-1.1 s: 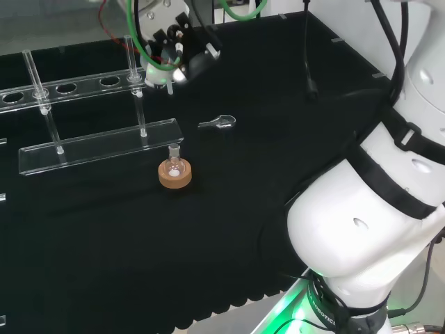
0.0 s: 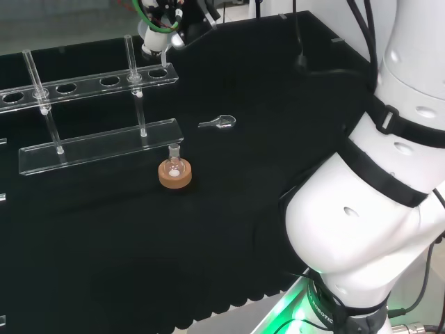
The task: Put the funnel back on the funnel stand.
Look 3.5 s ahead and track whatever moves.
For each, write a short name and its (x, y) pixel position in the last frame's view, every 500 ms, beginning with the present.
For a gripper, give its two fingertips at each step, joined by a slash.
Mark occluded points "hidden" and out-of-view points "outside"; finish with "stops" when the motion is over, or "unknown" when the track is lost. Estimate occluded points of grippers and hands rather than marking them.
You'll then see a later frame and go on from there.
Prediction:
translucent plastic funnel: (157, 40) (156, 40) (158, 42) (157, 46) (155, 54) (155, 63) (156, 72) (156, 72)
robot gripper: (149, 55)/(175, 43) (148, 55)/(174, 41) (150, 56)/(175, 40) (149, 60)/(175, 43) (147, 67)/(171, 49) (144, 74)/(171, 54) (142, 77)/(175, 56) (153, 75)/(190, 60)

